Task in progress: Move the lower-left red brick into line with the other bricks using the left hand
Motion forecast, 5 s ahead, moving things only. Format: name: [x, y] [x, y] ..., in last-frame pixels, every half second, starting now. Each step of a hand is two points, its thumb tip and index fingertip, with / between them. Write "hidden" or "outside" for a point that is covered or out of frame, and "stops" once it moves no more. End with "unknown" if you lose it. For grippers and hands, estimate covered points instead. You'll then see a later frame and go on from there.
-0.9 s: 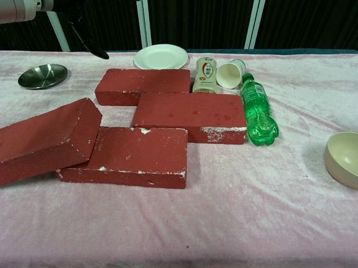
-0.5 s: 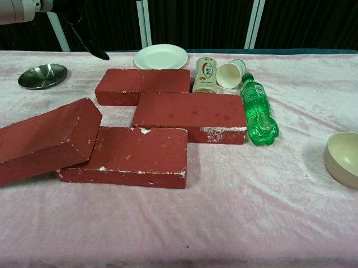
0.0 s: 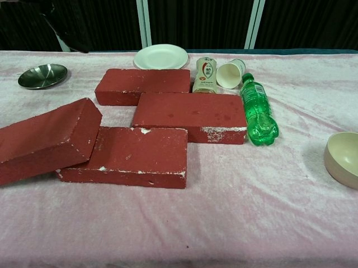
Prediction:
red brick: [35, 142] [35, 142] [35, 142] [35, 142] [35, 142] [35, 142] [35, 139] [38, 107] [56, 76] [69, 88] [65, 98]
five-fingered robot hand: [88, 52]/[115, 0] outside outside [0, 154]/[20, 92] [0, 160]/[43, 100] [8, 164]/[51, 103] [11, 164]/[51, 104] [16, 129]/[51, 76] [40, 88]/[74, 50] [57, 98]/[94, 65] [55, 108]/[91, 75]

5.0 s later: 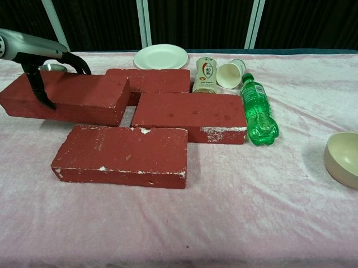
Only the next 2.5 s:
red brick: [65, 98] [72, 101] [78, 105] [82, 109] [84, 113] [84, 113]
five-fingered robot hand: [55, 108]/[91, 75] [62, 112]/[96, 78] [70, 117]/[102, 82] [74, 120]/[106, 80] [73, 115]/[106, 71] outside

